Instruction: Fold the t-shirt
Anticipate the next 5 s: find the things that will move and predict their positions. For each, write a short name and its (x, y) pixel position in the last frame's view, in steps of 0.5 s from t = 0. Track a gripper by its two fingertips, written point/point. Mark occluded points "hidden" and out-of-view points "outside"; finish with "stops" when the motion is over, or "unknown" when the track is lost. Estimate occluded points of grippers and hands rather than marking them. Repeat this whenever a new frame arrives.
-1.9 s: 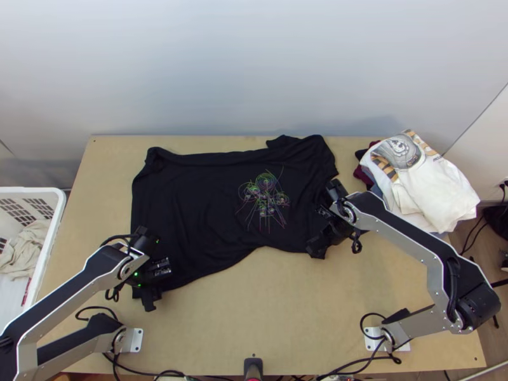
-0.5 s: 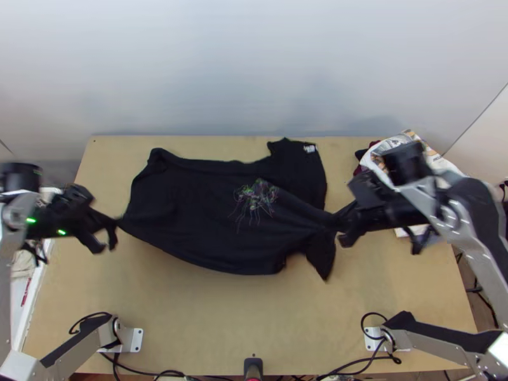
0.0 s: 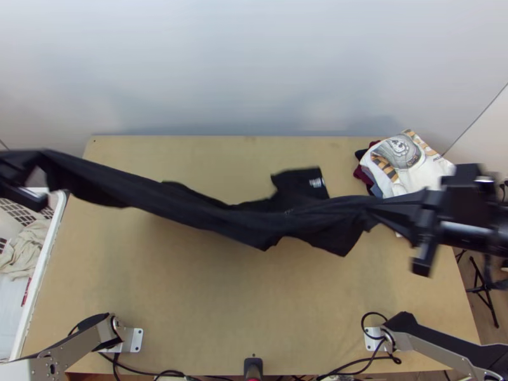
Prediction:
black t-shirt: (226, 207) (226, 217) (225, 227) (227, 226) (231, 217) (231, 221) stops
robot's left gripper: (43, 150)/(43, 150) outside (58, 119)/(58, 119) (117, 130)/(117, 130) (139, 151)/(139, 151) (134, 177)/(134, 177) (139, 189)/(139, 189) (127, 184)/(148, 194) (128, 195)/(148, 210) (138, 235)/(152, 257) (139, 252)/(149, 276)
robot's right gripper: (361, 206)/(361, 205) (439, 193)/(440, 192) (368, 163)/(369, 162) (344, 131)/(344, 131) (318, 154)/(318, 154) (314, 177)/(314, 177) (318, 189)/(318, 189) (316, 194)/(334, 190) (322, 205)/(344, 200) (320, 244)/(342, 235) (315, 251)/(337, 243)

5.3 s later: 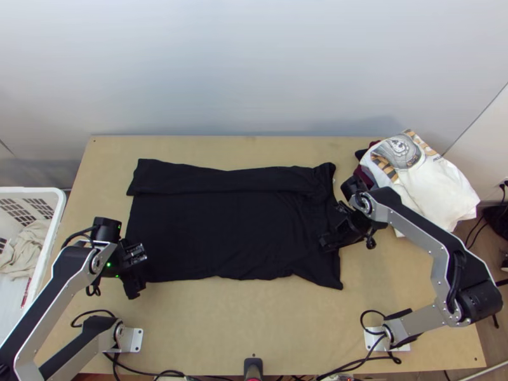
black t-shirt: (231, 222) (231, 222) (232, 222) (232, 221) (232, 221) (232, 221) (232, 221) (232, 221) (233, 215) (235, 204) (233, 197)
robot's left gripper: (139, 256)/(148, 281) (140, 259)/(148, 282) (138, 259)/(144, 273) (142, 266)/(142, 266) (139, 263)/(143, 273) (134, 261)/(142, 285) (135, 258)/(142, 276) (139, 268)/(139, 270) (136, 264)/(136, 264) (130, 230)/(130, 230) (134, 201)/(134, 201)
robot's right gripper: (316, 254)/(337, 247) (316, 257)/(336, 250) (321, 256)/(331, 252) (325, 252)/(326, 252) (326, 250)/(327, 250) (326, 251)/(327, 250) (326, 252)/(327, 252) (324, 250)/(325, 250) (326, 238)/(327, 237) (330, 219)/(330, 219) (326, 201)/(327, 201)

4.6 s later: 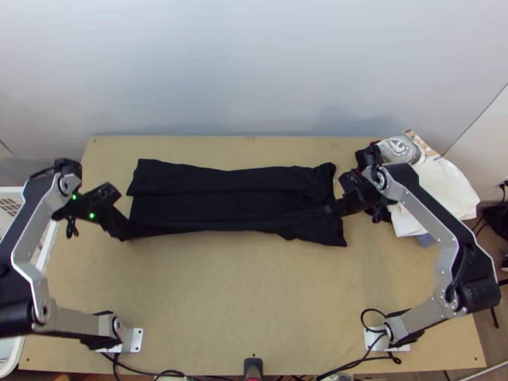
black t-shirt: (235, 202) (233, 196) (231, 192) stops
robot's left gripper: (129, 224)/(129, 224) (136, 197)/(136, 197) (143, 188)/(143, 188) (142, 182)/(154, 194) (128, 162)/(143, 176) (117, 168)/(135, 177) (123, 183)/(139, 185) (121, 187)/(138, 187) (125, 186)/(141, 187) (130, 191)/(145, 192) (135, 195)/(149, 193)
robot's right gripper: (329, 215)/(330, 215) (326, 198)/(326, 198) (324, 186)/(325, 185) (317, 184)/(326, 183) (313, 183)/(332, 180) (307, 184)/(327, 179) (286, 184)/(288, 182) (276, 186)/(276, 186) (275, 191)/(275, 191) stops

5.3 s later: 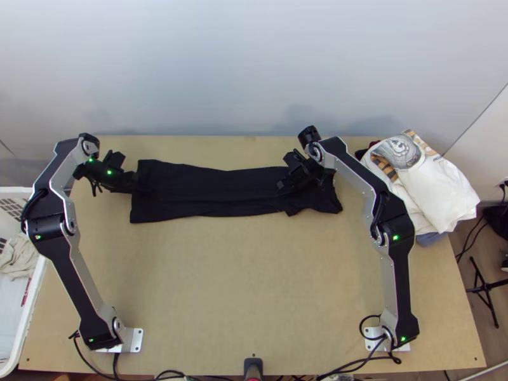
black t-shirt: (230, 191) (231, 191) (231, 191) (228, 191) (214, 193) (202, 193) (200, 195) (210, 195) (227, 193) (243, 192) (251, 191)
robot's left gripper: (140, 195)/(152, 193) (153, 192)/(153, 192) (151, 190)/(152, 189) (140, 187)/(140, 186) (125, 185)/(125, 185) (111, 185)/(112, 185) (112, 190)/(113, 190) (134, 188)/(134, 188) (173, 181)/(174, 181) (230, 173)/(230, 173) (270, 173)/(271, 173)
robot's right gripper: (275, 195)/(275, 195) (275, 196)/(275, 196) (273, 186)/(273, 186) (280, 188)/(280, 188) (276, 189)/(277, 189) (269, 185)/(269, 185) (264, 190)/(264, 190) (266, 183)/(266, 183) (290, 175)/(291, 175) (328, 189)/(329, 189) (340, 201)/(341, 201)

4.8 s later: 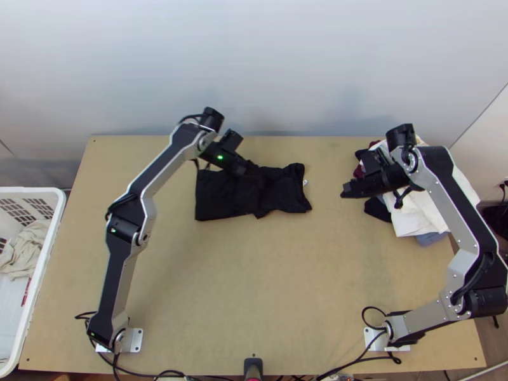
robot's left gripper: (258, 176)/(258, 176) (275, 176)/(283, 183) (265, 175)/(276, 182) (230, 178)/(233, 180) (214, 184)/(214, 184) (218, 193)/(218, 193) (218, 196)/(218, 196) (218, 197)/(218, 197) (218, 200)/(218, 200) stops
robot's right gripper: (339, 196)/(340, 196) (339, 203)/(340, 202) (337, 201)/(338, 201) (324, 195)/(325, 195) (281, 182)/(282, 182) (250, 186)/(251, 186) (257, 188)/(257, 188) (307, 186)/(308, 186) (321, 182)/(324, 181) (288, 167)/(289, 166) (275, 182)/(275, 182)

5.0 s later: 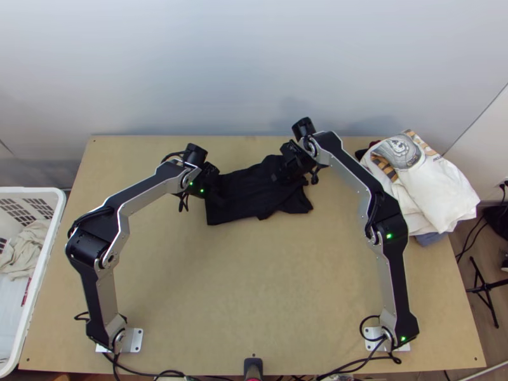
black t-shirt: (259, 190) (259, 192) (257, 193) (256, 194) (256, 194) (262, 187) (278, 170) (293, 153) (342, 129) (400, 103) (437, 105)
robot's left gripper: (219, 203)/(219, 203) (219, 203)/(219, 203) (217, 202)/(223, 206) (211, 193)/(228, 204) (208, 179)/(227, 191) (196, 173)/(215, 184) (183, 175)/(203, 186) (169, 183)/(190, 192) (164, 193)/(184, 202) (164, 199)/(184, 209) (170, 204)/(189, 215)
robot's right gripper: (275, 182)/(275, 182) (296, 199)/(296, 199) (307, 202)/(322, 198) (294, 189)/(312, 188) (283, 186)/(298, 188) (264, 188)/(277, 190) (259, 187)/(261, 187) (284, 144)/(287, 144) (345, 106)/(348, 106) (403, 84)/(406, 85) (444, 84)/(447, 85)

